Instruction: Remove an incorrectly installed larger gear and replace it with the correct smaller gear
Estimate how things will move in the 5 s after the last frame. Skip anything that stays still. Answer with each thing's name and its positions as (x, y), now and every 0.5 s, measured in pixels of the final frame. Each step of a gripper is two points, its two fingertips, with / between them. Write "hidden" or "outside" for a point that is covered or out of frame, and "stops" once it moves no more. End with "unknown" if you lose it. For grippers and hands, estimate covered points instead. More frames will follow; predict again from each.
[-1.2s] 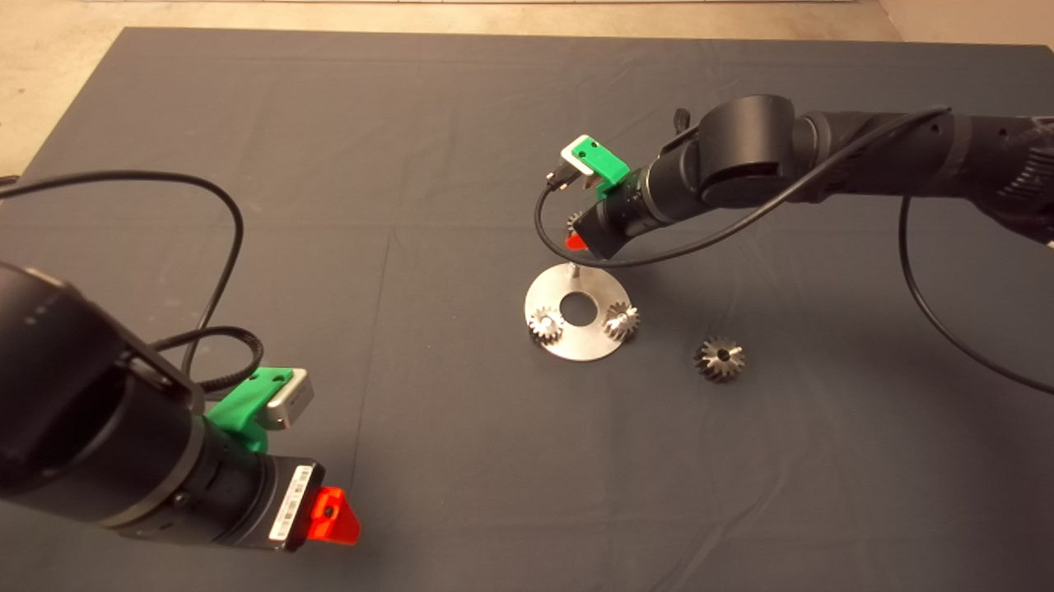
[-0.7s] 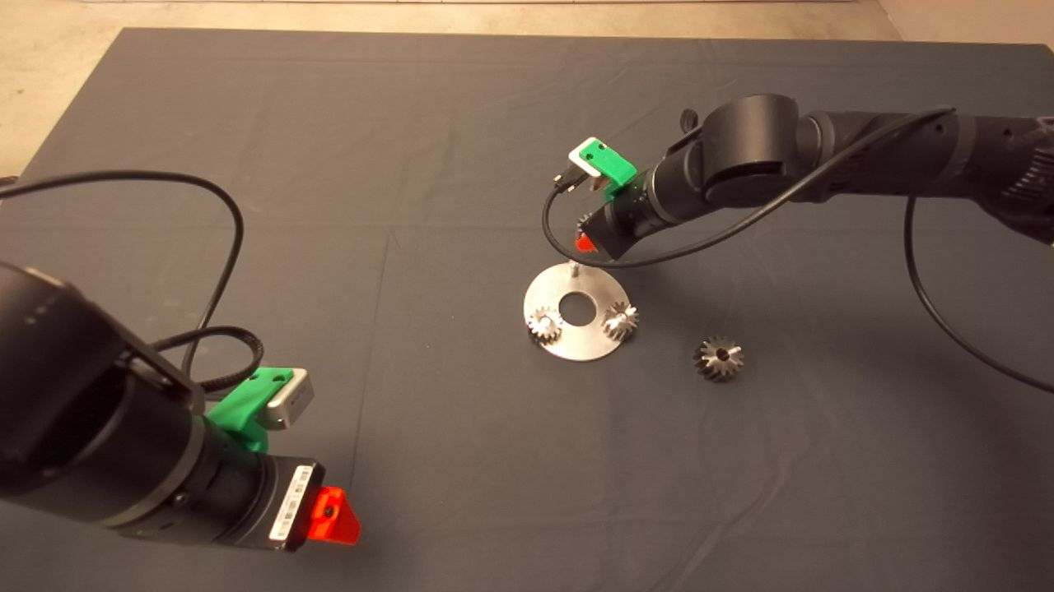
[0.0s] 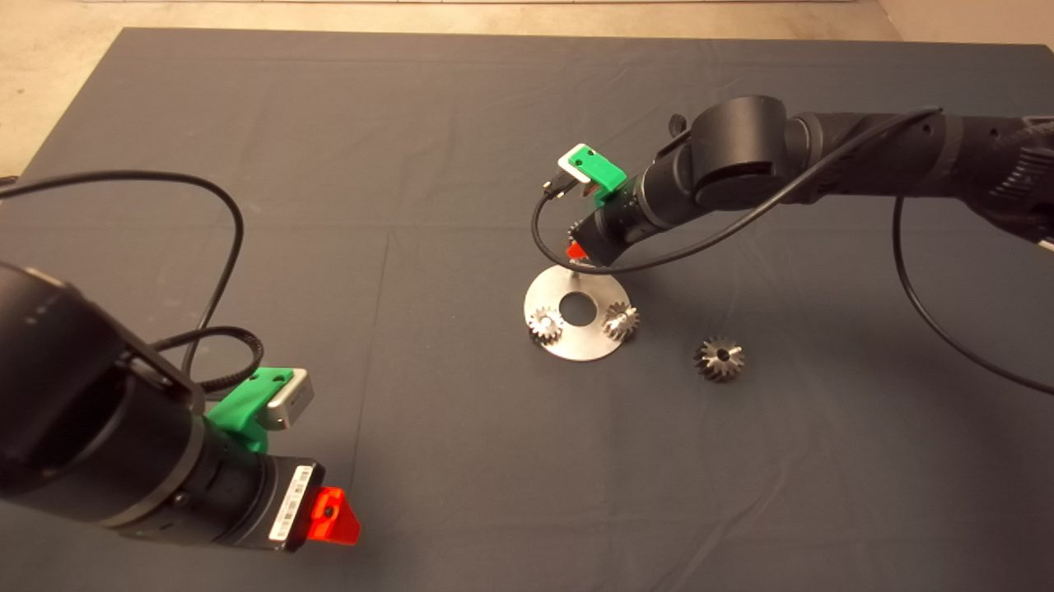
small silver bevel gear: (583, 238) (571, 245) (575, 249) (579, 251) (580, 259) (581, 256) (575, 258) stops
robot's right gripper: (572, 250)/(590, 235) (559, 254)/(577, 239) (571, 257)/(589, 241) (573, 259)/(590, 244) (572, 266)/(589, 251) (574, 262)/(591, 247) (564, 267)/(581, 253) stops

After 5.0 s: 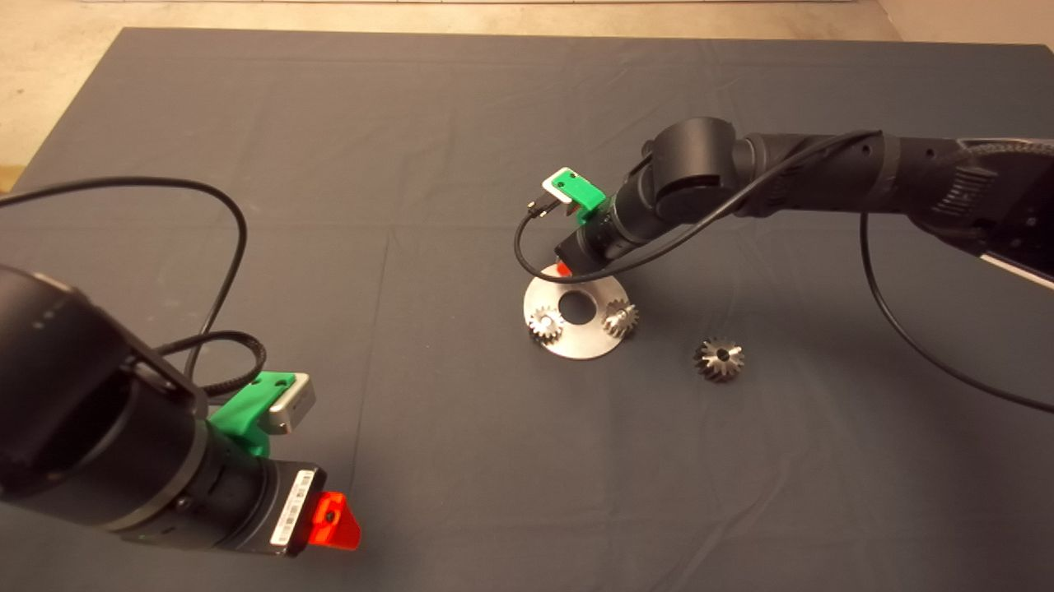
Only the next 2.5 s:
robot's right gripper: (561, 270)/(579, 256) (562, 270)/(581, 255) (561, 272)/(582, 254) (563, 256)/(590, 233) (638, 250)/(674, 229) (744, 342)/(803, 312)

